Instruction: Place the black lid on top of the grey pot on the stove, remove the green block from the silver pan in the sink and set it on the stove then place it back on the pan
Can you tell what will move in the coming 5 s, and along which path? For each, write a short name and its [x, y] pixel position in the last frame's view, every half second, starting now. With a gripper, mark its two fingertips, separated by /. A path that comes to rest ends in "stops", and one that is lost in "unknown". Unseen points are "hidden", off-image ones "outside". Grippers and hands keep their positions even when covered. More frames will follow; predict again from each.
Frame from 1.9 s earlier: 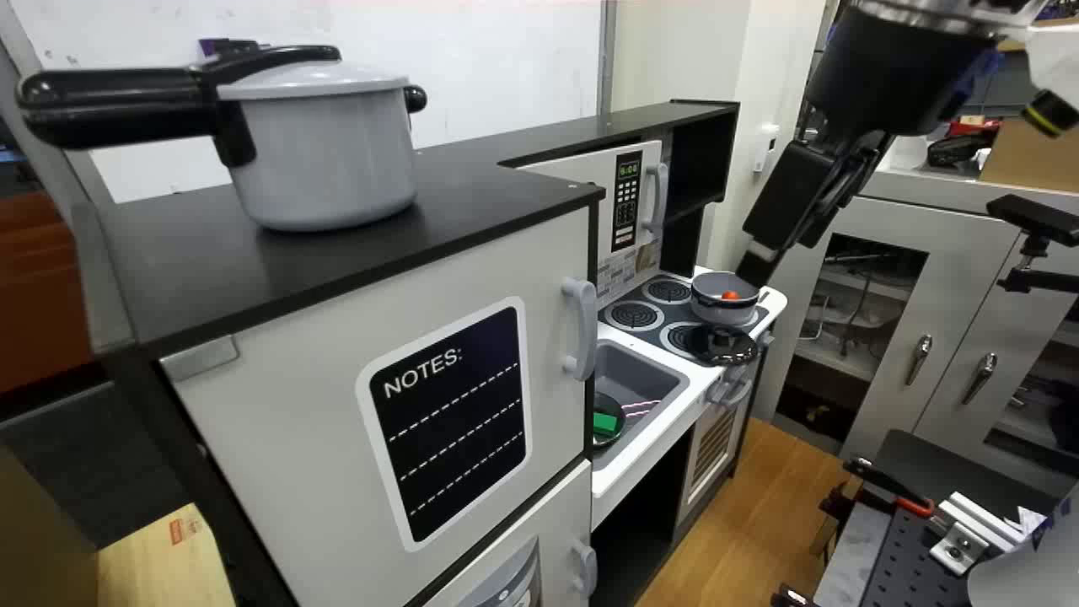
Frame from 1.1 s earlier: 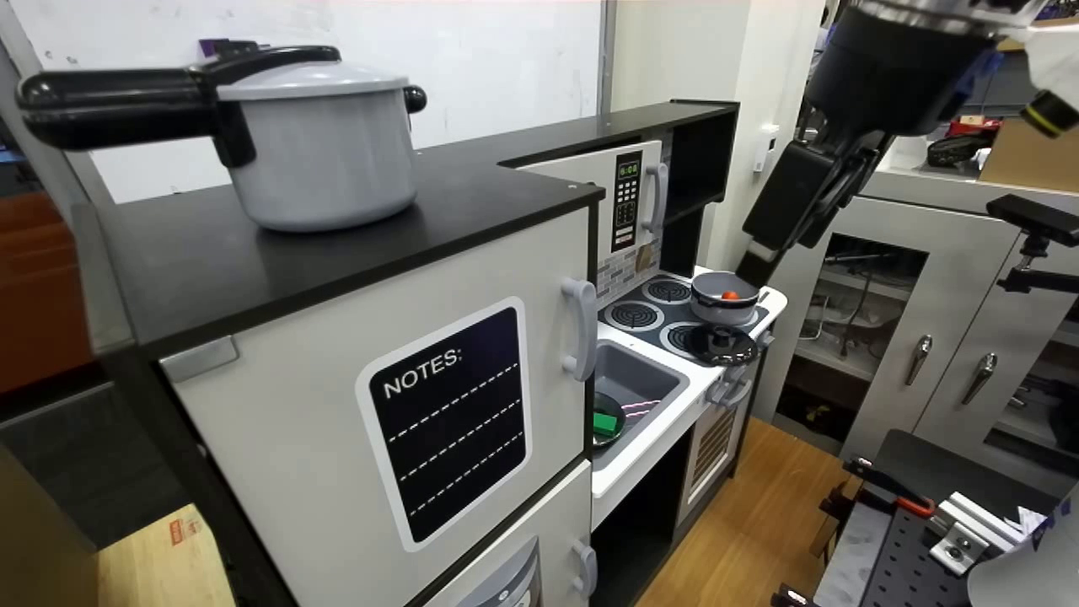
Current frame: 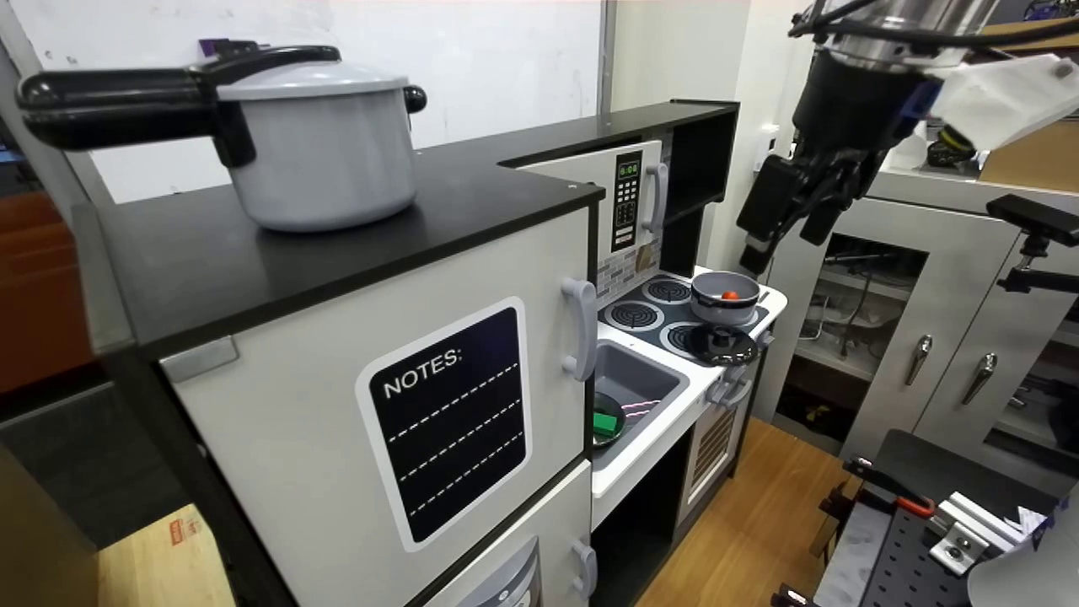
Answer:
gripper: [806, 236]/[753, 262] [829, 230]/[773, 255] [818, 237]/[762, 260] [822, 265]/[766, 286] [818, 275]/[764, 291] [815, 274]/[762, 291] [815, 281]/[761, 297] [791, 291]/[740, 299] stops

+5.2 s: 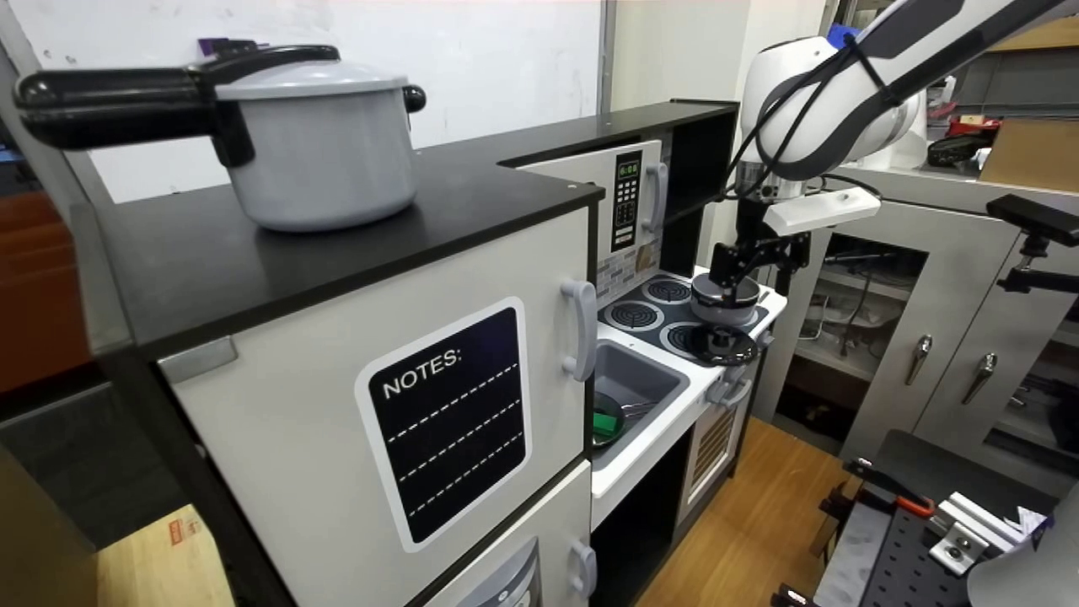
gripper: [778, 293]/[732, 306] [773, 294]/[727, 307] [769, 297]/[724, 310] [750, 311]/[707, 326] [740, 318]/[699, 333] [743, 320]/[703, 335] [747, 327]/[708, 344] [735, 332]/[710, 344] [730, 335]/[716, 341] [734, 332]/[721, 339] [748, 335]/[736, 343]

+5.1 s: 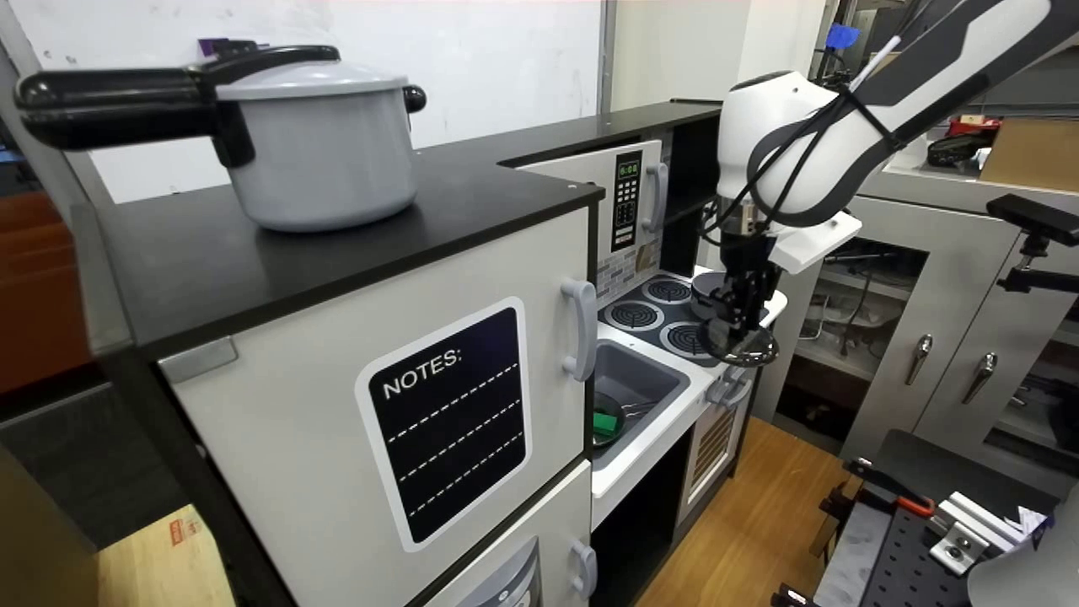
black pot lid: [738, 342] [740, 301] [742, 260] [736, 261] [730, 269] [731, 274] [731, 273] [728, 273] [727, 277] stops
gripper: [749, 328]/[737, 337] [761, 271]/[749, 279] [756, 245]/[743, 252] [748, 244]/[735, 250] [741, 259]/[727, 265] [746, 260]/[732, 266] [744, 264]/[730, 270] [739, 261]/[725, 267] [738, 266]/[725, 271] stops

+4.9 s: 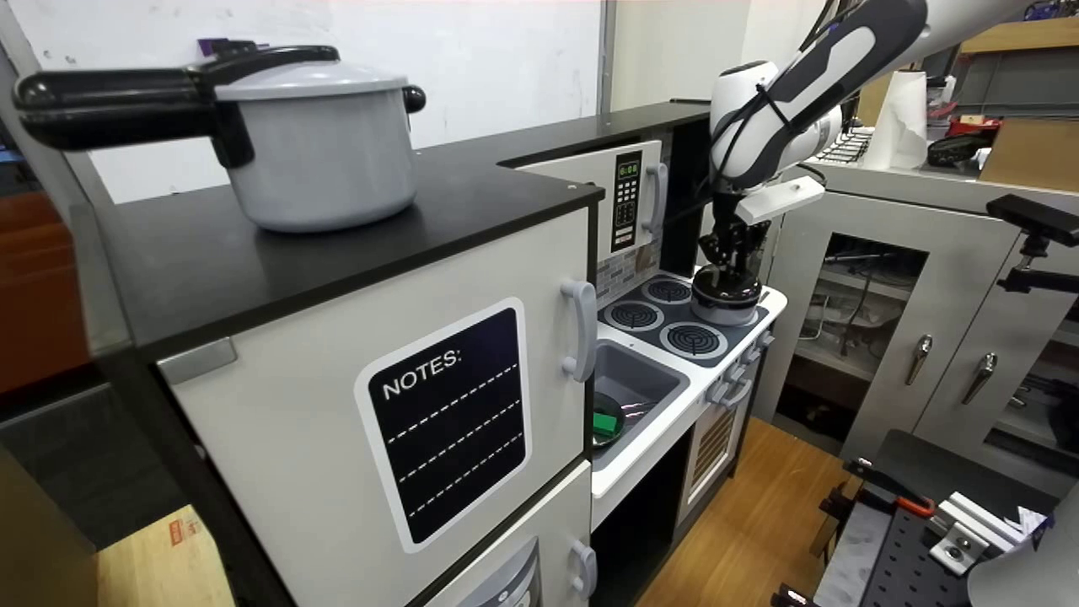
gripper: [739, 273]/[726, 278] [745, 269]/[721, 279] [753, 257]/[716, 272] [755, 259]/[718, 275] [744, 283]/[709, 302] [747, 290]/[715, 314] [746, 297]/[716, 324] [731, 298]/[705, 327] [707, 304]/[688, 337] stops

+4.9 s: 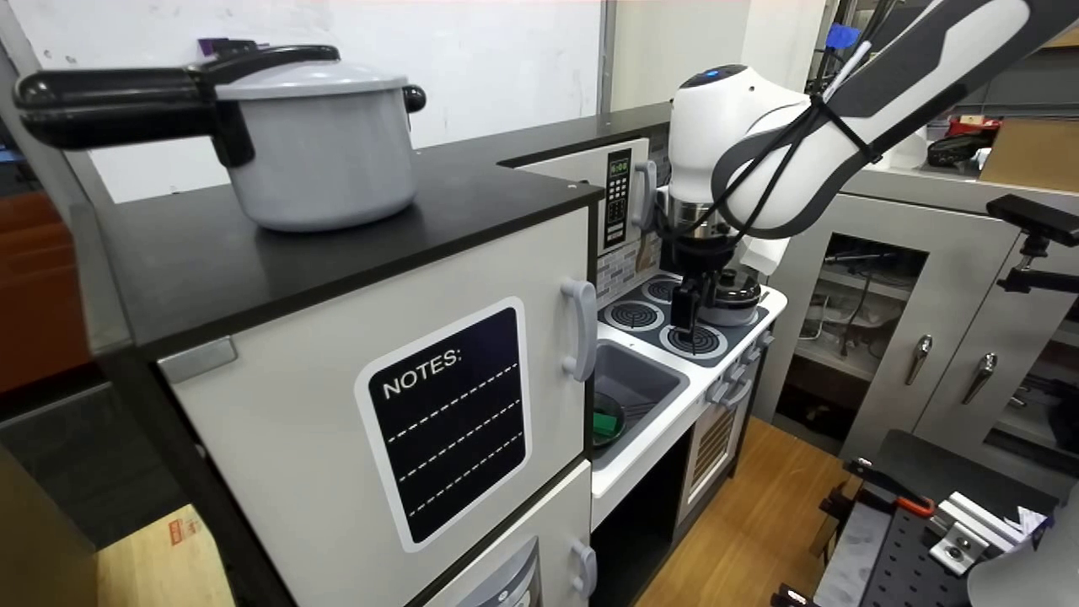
gripper: [704, 304]/[687, 338] [704, 304]/[687, 338] [704, 304]/[687, 338] [716, 303]/[690, 337] [675, 321]/[652, 358] [655, 340]/[629, 371] [652, 349]/[622, 376] [654, 355]/[625, 383] [663, 360]/[633, 391] [686, 364]/[652, 392] [686, 364]/[651, 392]

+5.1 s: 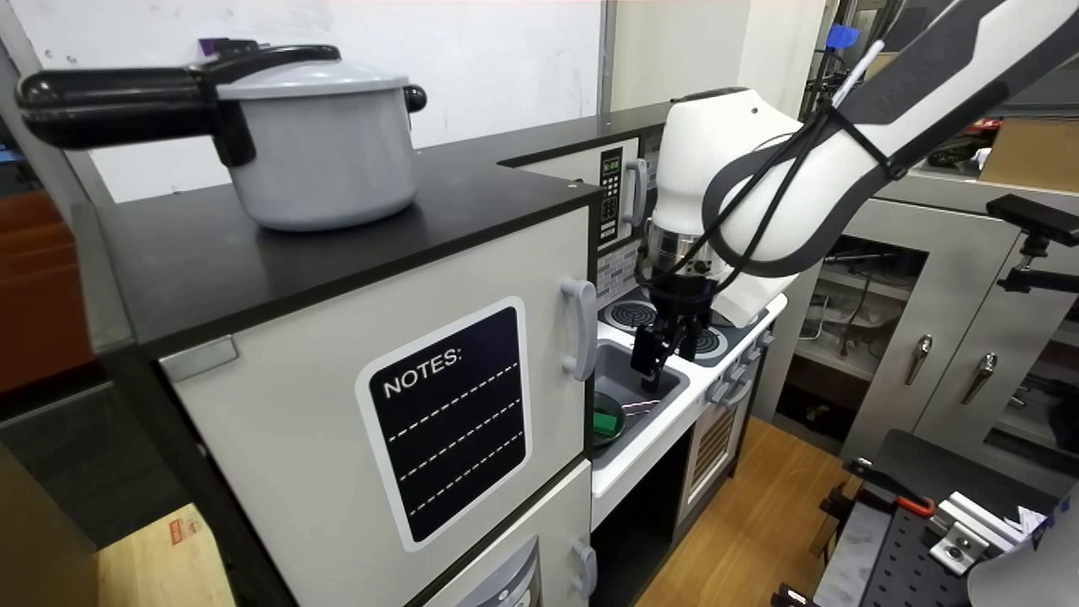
gripper: [683, 358]/[651, 388] [658, 341]/[625, 374] [657, 341]/[624, 374] [653, 343]/[621, 375] [640, 350]/[610, 383] [626, 361]/[599, 394] [622, 362]/[597, 397] [627, 372]/[608, 410] [626, 376]/[609, 417] [610, 379]/[594, 420] [606, 385]/[592, 426]

